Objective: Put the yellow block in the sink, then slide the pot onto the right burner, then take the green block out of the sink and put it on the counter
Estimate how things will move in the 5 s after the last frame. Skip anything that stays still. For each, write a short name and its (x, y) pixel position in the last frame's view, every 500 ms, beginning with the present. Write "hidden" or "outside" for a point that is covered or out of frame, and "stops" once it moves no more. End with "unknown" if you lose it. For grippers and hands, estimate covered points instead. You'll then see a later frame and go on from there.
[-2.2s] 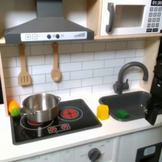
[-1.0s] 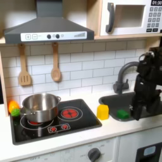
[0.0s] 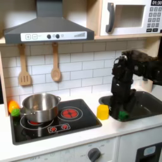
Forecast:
gripper: (122, 112) (118, 113) (117, 111) (111, 107) (104, 106) (104, 107) (106, 107) (105, 108) (104, 105) stops

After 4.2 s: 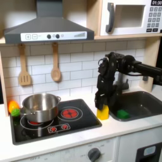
yellow block: (103, 112) (103, 112) (103, 112) (103, 112) (103, 112) (102, 112) (104, 115) (109, 118) (111, 119) stops
gripper: (105, 104) (105, 104) (104, 105) (104, 108) (104, 110) (104, 112) (102, 112) (100, 112) (100, 112) (101, 106) (104, 99)

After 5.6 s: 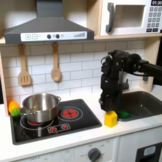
yellow block: (111, 119) (111, 119) (111, 119) (111, 119) (111, 119) (110, 119) (110, 119) (110, 119) (110, 114) (110, 109) (116, 104)
gripper: (110, 105) (111, 108) (110, 111) (112, 113) (113, 114) (111, 117) (110, 118) (109, 117) (109, 117) (110, 108) (114, 102)

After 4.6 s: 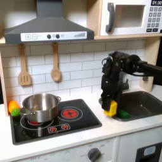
yellow block: (110, 108) (118, 103) (125, 97) (132, 92) (136, 90) (137, 91) (135, 96) (128, 105) (129, 107) (131, 108) (128, 107)
gripper: (110, 106) (115, 101) (125, 95) (131, 89) (137, 86) (139, 87) (133, 94) (128, 102) (129, 105) (131, 106) (129, 110)

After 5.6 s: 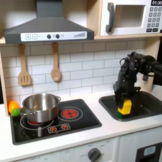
yellow block: (125, 107) (125, 102) (123, 100) (120, 104) (117, 107) (119, 109) (120, 111) (121, 113) (121, 115) (122, 116) (122, 118)
gripper: (126, 105) (125, 99) (123, 98) (121, 99) (118, 104) (119, 109) (120, 110) (120, 112) (120, 112) (120, 113) (116, 105)

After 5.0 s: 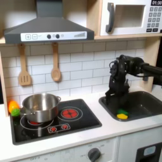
gripper: (116, 105) (117, 94) (108, 94) (98, 94) (88, 91) (74, 91) (62, 95) (50, 99) (44, 103) (44, 107) (46, 99)

